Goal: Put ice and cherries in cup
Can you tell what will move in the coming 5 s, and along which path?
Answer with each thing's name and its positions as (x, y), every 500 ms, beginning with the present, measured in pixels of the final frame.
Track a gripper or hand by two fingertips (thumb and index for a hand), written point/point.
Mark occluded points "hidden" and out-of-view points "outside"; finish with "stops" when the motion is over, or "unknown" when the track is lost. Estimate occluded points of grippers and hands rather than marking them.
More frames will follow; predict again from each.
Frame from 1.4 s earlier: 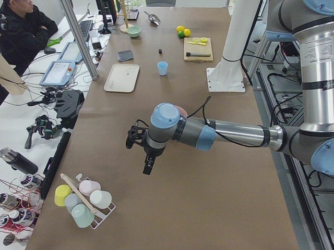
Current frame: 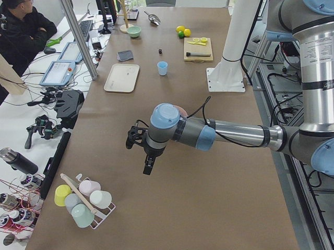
robot's left gripper: (146, 172)/(151, 154) (146, 172)/(151, 154) (146, 171)/(151, 153) (146, 171)/(151, 153) (146, 171)/(152, 153) (145, 163)/(151, 147) (137, 128)/(147, 115) (138, 111)/(147, 99) (146, 111)/(150, 99) (159, 116)/(162, 104) (163, 118)/(167, 107)

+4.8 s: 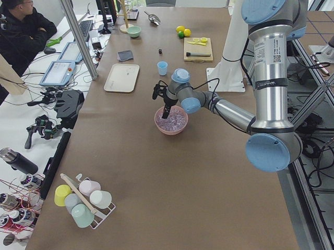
clear ice cube: (165, 121) (165, 121) (165, 121) (165, 121) (165, 121) (165, 120) (165, 120) (165, 119) (165, 109) (164, 94) (163, 79)
robot's left gripper: (163, 118)/(166, 106) (162, 119)/(165, 108) (162, 121)/(164, 111) (163, 122)/(166, 112) (164, 122)/(167, 113) (165, 121)/(167, 115) (165, 120)/(166, 117) (165, 120)/(166, 116) (163, 117)/(164, 114) (160, 105)/(161, 102) (160, 77)/(161, 74)

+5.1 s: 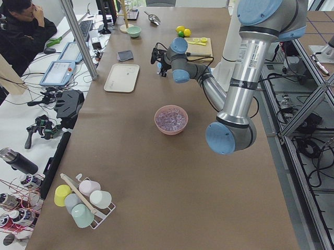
clear ice cube: (163, 76) (166, 68) (167, 62) (165, 61) (165, 62) hidden hidden hidden hidden hidden hidden
robot's left gripper: (161, 74)/(162, 70) (166, 63)/(166, 59) (166, 62)/(166, 59) (163, 61)/(164, 58) (163, 63)/(163, 60) (163, 62)/(164, 59) (165, 64)/(165, 54) (167, 64)/(168, 53) (166, 73)/(169, 63) (173, 93)/(174, 83) (173, 112)/(175, 101)

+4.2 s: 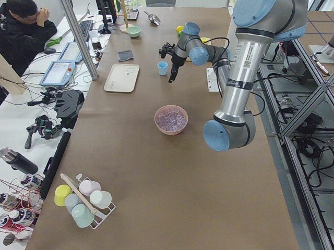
human hand on the right: (37, 14)/(38, 9) (34, 11)/(34, 8) stops
robot's left gripper: (170, 83)/(172, 74) (173, 103)/(175, 92) (173, 118)/(176, 107) (174, 122)/(176, 115) (175, 122)/(177, 116) (176, 122)/(178, 116) (176, 123)/(178, 118) (176, 124)/(178, 119) stops

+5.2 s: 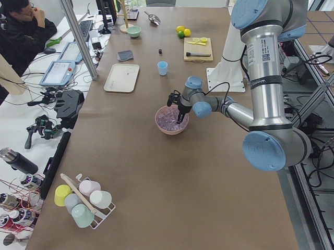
clear ice cube: (178, 123) (172, 110) (165, 97) (161, 83) (163, 71) (164, 64) (163, 64) (163, 64) hidden hidden hidden
robot's left gripper: (178, 123)/(179, 121) (177, 122)/(178, 119) (167, 109)/(168, 106) (157, 79)/(158, 77) (161, 65)/(161, 62) (162, 63)/(162, 61) (160, 64)/(161, 61) (160, 63)/(160, 61) (160, 63)/(160, 59) (160, 64)/(161, 54) (155, 72)/(156, 62)

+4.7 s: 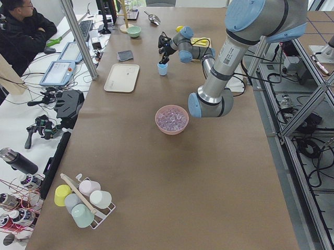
robot's left gripper: (159, 64)/(160, 54) (154, 78)/(155, 68) (158, 92)/(158, 81) (159, 93)/(161, 83) (163, 103)/(168, 93) (169, 117)/(175, 107) (175, 119)/(181, 110) (175, 121)/(181, 114) stops

